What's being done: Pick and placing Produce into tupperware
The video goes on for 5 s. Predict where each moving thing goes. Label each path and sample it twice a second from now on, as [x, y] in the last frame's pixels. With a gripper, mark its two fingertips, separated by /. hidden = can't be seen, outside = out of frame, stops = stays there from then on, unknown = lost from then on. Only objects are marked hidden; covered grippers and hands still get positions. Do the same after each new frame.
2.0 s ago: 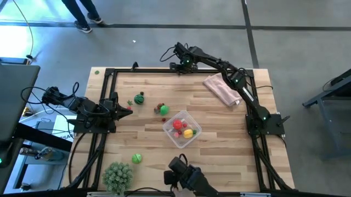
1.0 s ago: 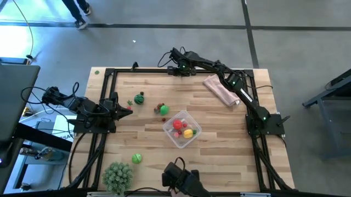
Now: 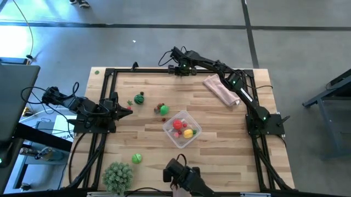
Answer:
robot's right gripper: [177, 76]/[180, 76] [177, 74]/[180, 74] [179, 74]/[181, 74] [179, 75]/[179, 75] [172, 74]/[173, 74] [175, 82]/[176, 82] [188, 105]/[189, 104] [187, 130]/[187, 129] [185, 127]/[185, 126] [184, 128]/[184, 126] [184, 127]/[184, 123]

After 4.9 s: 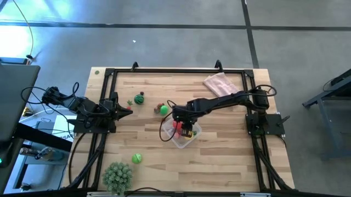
robot's left gripper: [133, 112]/[133, 112] [133, 112]/[133, 112] [133, 112]/[133, 112] [133, 112]/[133, 112] [133, 112]/[133, 112] [133, 112]/[133, 112] [132, 113]/[132, 113] [133, 111]/[133, 111] [133, 106]/[133, 106] [134, 105]/[134, 105] [138, 103]/[138, 103]
robot's right gripper: [184, 128]/[185, 124] [192, 105]/[193, 100] [218, 104]/[219, 100] [219, 114]/[219, 111] [224, 112]/[224, 108] stops

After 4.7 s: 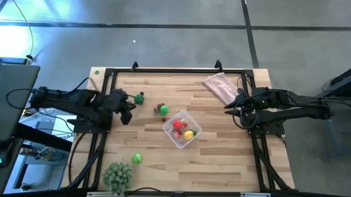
robot's left gripper: [136, 106]/[136, 106] [137, 100]/[137, 100] [136, 96]/[136, 97] [138, 97]/[138, 97] [132, 98]/[140, 99] [133, 98]/[144, 99] [131, 98]/[143, 100] [134, 97]/[145, 100] [132, 100]/[144, 103] [135, 100]/[146, 103] [136, 100]/[145, 103]

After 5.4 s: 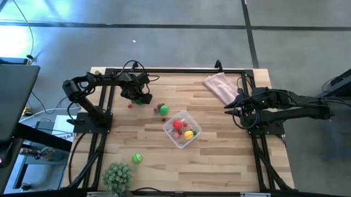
striped toy watermelon: [139, 100] [139, 100] [140, 99] [144, 99] [157, 104] [158, 105] [154, 105] stops
green toy apple: [164, 110] [164, 110] [164, 110] [164, 110] [166, 113] [165, 119] stops
robot's left gripper: [136, 100]/[145, 103] [137, 100]/[144, 103] [137, 101]/[144, 103] [140, 95]/[148, 98] [147, 93]/[150, 95] [154, 97]/[158, 98] [154, 98]/[158, 102] [149, 100]/[151, 104] [150, 100]/[150, 104] [151, 102]/[152, 106] [153, 97]/[154, 107]

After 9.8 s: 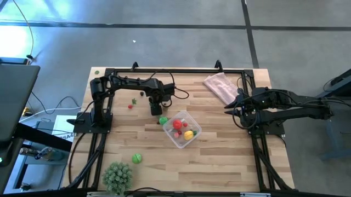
striped toy watermelon: [156, 104] [162, 93] [178, 99] [185, 118] [182, 128] [180, 131] stops
robot's left gripper: [155, 100]/[156, 108] [159, 91]/[161, 100] [183, 92]/[183, 102] [188, 116]/[187, 126] [186, 125]/[184, 134] [186, 124]/[184, 134] [184, 118]/[182, 128] [170, 91]/[174, 99] [171, 96]/[173, 102] [150, 101]/[153, 106] [139, 111]/[144, 115]

